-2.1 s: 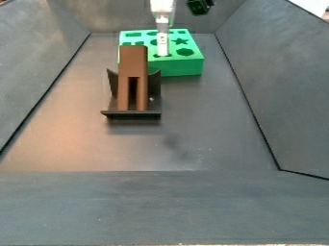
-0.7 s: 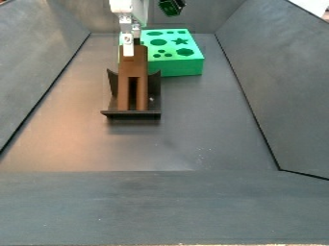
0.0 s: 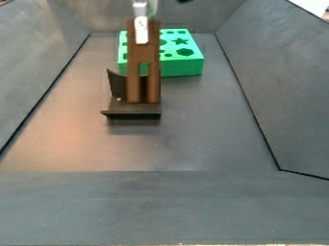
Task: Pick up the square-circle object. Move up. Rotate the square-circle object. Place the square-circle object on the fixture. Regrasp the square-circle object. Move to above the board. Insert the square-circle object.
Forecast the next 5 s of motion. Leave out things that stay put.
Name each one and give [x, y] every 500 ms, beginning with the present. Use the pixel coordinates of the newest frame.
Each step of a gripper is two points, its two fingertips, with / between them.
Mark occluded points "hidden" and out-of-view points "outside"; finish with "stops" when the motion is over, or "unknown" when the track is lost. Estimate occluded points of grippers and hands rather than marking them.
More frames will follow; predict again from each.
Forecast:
brown two-pronged square-circle peg: [143, 61] [174, 35] [208, 22] [210, 21] [212, 20] [213, 20] [213, 20] [213, 20] [214, 22] [211, 42] [207, 64]
gripper: [146, 43]/[144, 41] [172, 17]/[173, 12] [206, 1]/outside outside outside outside outside outside outside [221, 27]/[202, 27] [222, 58]/[189, 58]

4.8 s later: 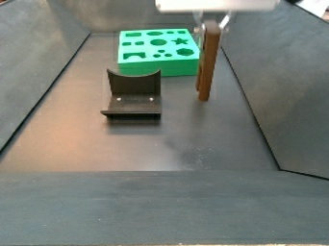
brown two-pronged square-circle peg: [208, 61] [206, 70] stops
gripper: [217, 49]/[199, 49] [225, 51]/[185, 51] [234, 21]/[190, 20] [231, 20]/[193, 24] [226, 18]/[198, 27] [219, 17]/[205, 29] [212, 16]/[214, 30] [205, 16]/[222, 30] [198, 16]/[229, 29] [194, 18]/[234, 28] [191, 20]/[236, 26]

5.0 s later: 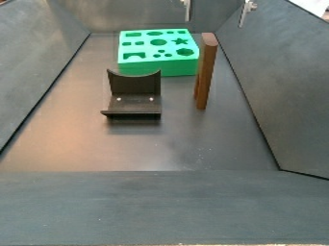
brown two-pronged square-circle peg: [206, 70] [206, 70] [206, 70] [207, 66] [209, 47] [209, 25] [204, 12] [199, 0] hidden hidden hidden
gripper: [191, 20]/[236, 26] [191, 22]/[235, 24] [189, 43]/[231, 43] [198, 61]/[215, 61] [199, 38]/[218, 37] outside outside outside outside outside outside

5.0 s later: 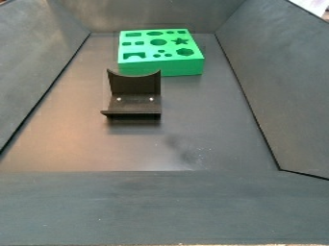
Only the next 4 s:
brown two-pronged square-circle peg: hidden hidden [184, 0] [183, 1] [182, 2] [180, 4] [179, 6] [176, 7] [177, 11]
gripper: outside outside outside outside outside outside outside outside outside/[175, 3]

